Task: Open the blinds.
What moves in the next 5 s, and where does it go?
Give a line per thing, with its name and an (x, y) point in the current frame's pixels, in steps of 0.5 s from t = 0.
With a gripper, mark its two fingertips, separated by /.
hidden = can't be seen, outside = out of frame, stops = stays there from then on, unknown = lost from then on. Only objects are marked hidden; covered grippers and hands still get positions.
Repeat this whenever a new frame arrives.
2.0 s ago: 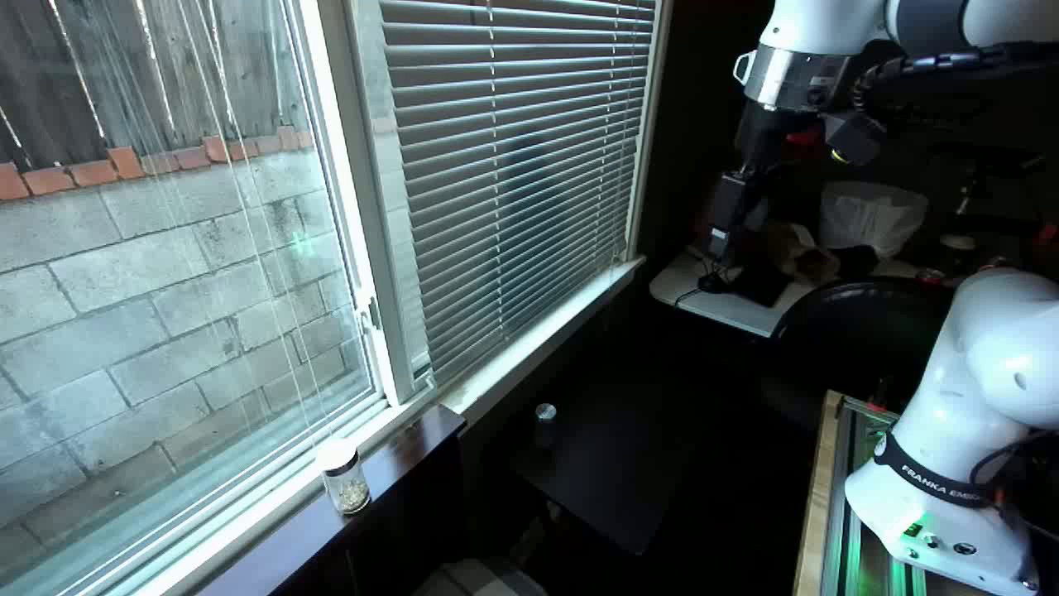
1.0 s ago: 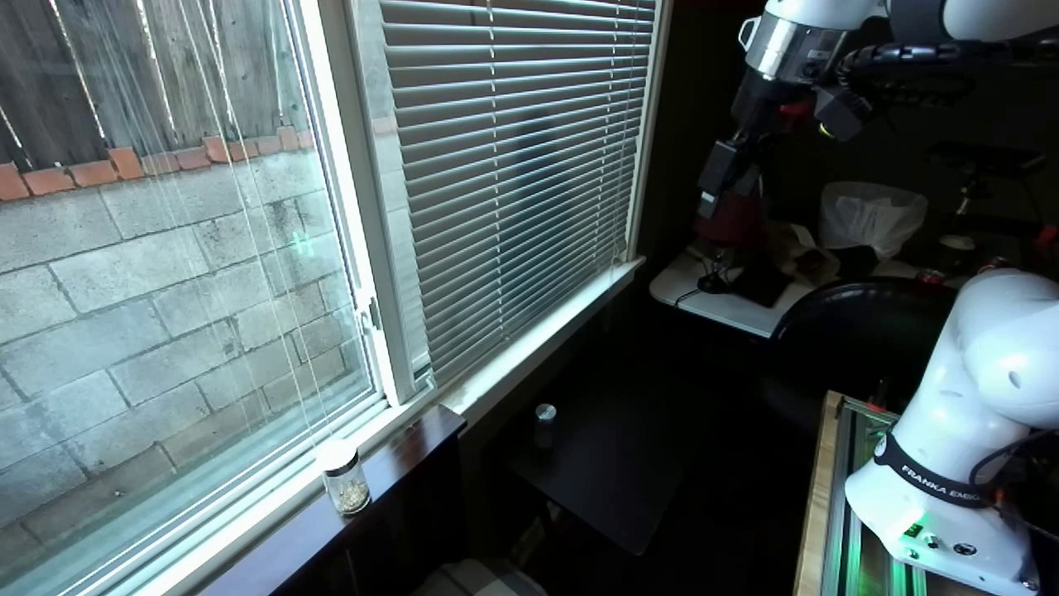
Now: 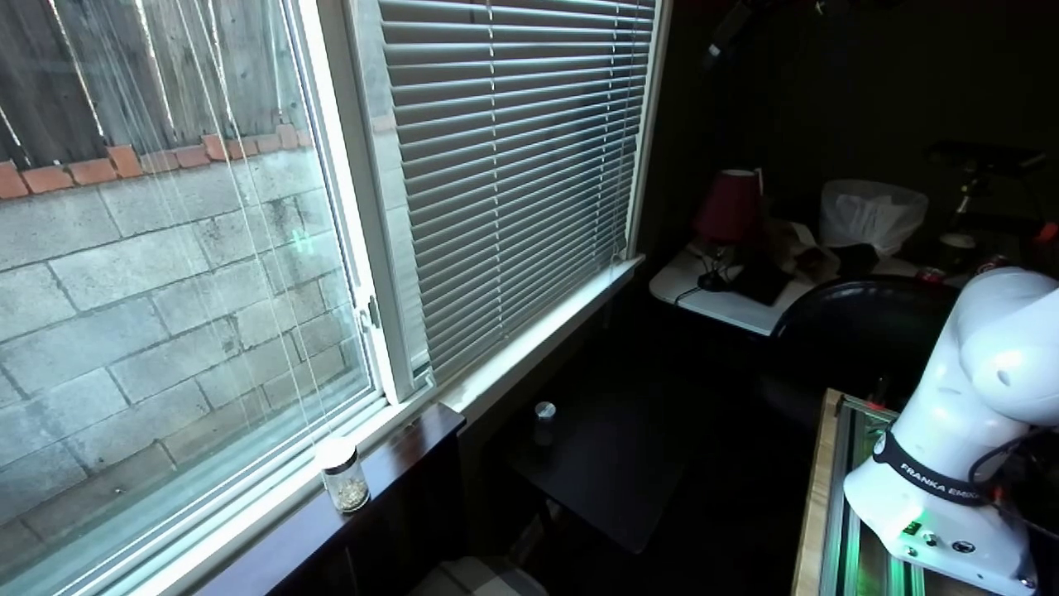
white slatted blinds: (511, 162) (511, 162) (511, 162) (511, 162) (511, 162) (512, 162) (516, 162) (511, 163) (505, 164) (508, 146) (516, 117)
white pull cord: (625, 126) (625, 126) (625, 126) (625, 126) (625, 126) (626, 126) (629, 129) (634, 144) (638, 160) (648, 167) (660, 170)
gripper: (720, 57)/(701, 68) (682, 24)/(667, 35) (678, 11)/(661, 23) outside/(658, 6) outside outside outside outside outside outside (668, 71)/(668, 72)

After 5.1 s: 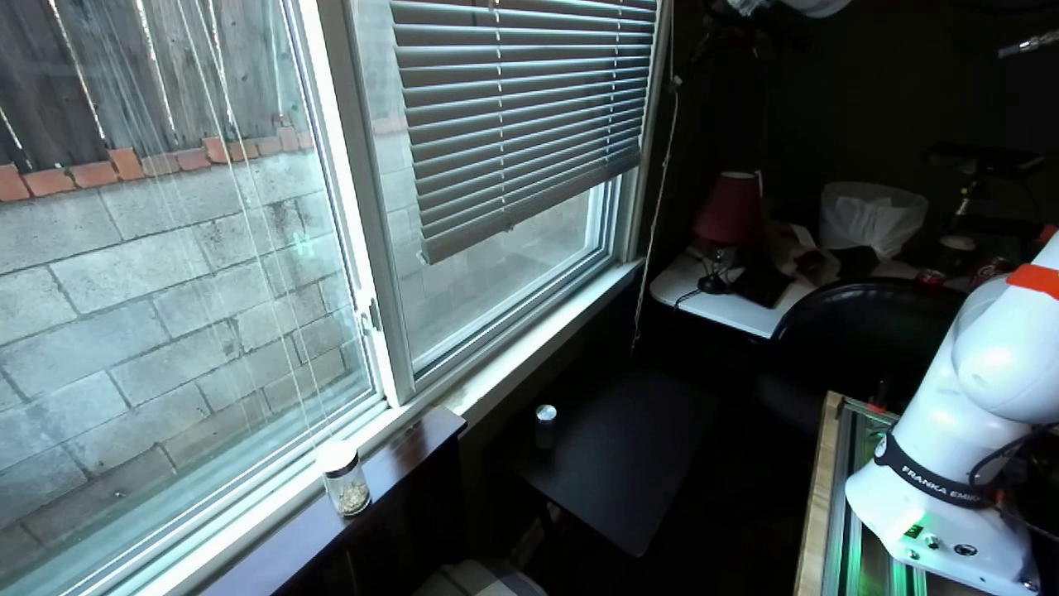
white slatted blinds: (518, 109) (505, 81) (510, 65) (516, 64) (508, 48) hidden hidden hidden hidden hidden hidden
white pull cord: (664, 171) (682, 181) (691, 185) (687, 184) (672, 183) stops
gripper: (670, 90)/(669, 90) (681, 148)/(681, 149) (686, 169)/(686, 169) (685, 167)/(684, 167) (663, 187)/(663, 188) (664, 229)/(664, 230) (667, 261)/(667, 261) (675, 282)/(675, 282) (674, 281)/(674, 282) stops

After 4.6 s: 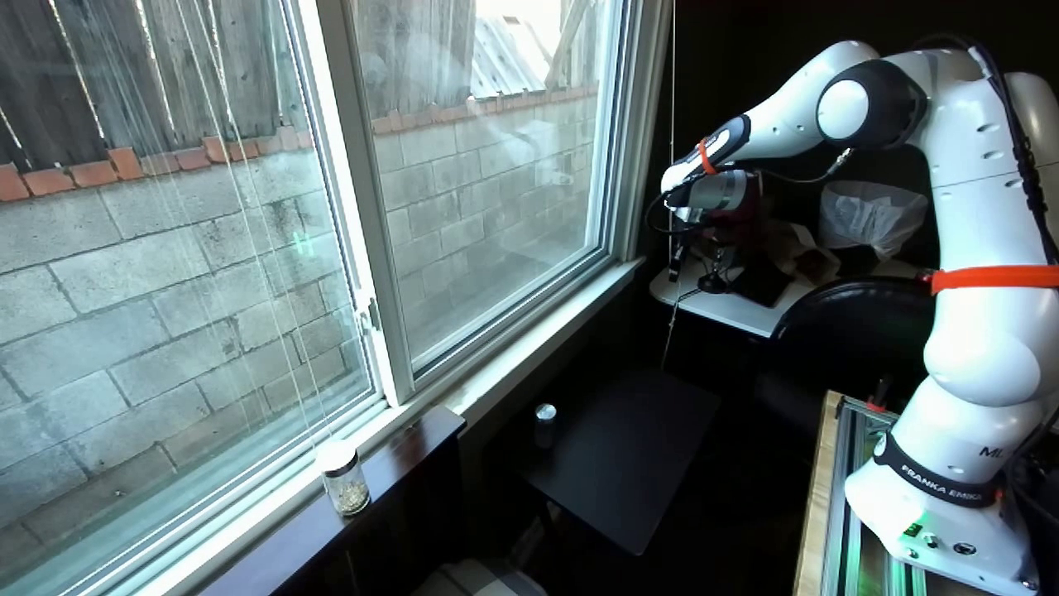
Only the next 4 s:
white pull cord: (672, 182) (666, 182) (663, 182) (665, 180) (660, 175) (648, 174) (637, 174) stops
gripper: (673, 280)/(673, 281) (664, 284)/(664, 284) (669, 307)/(669, 308) (673, 318)/(673, 318) (673, 323)/(671, 328) (684, 314)/(676, 324) (681, 284)/(665, 293) (691, 272)/(673, 281) (693, 272)/(675, 281)

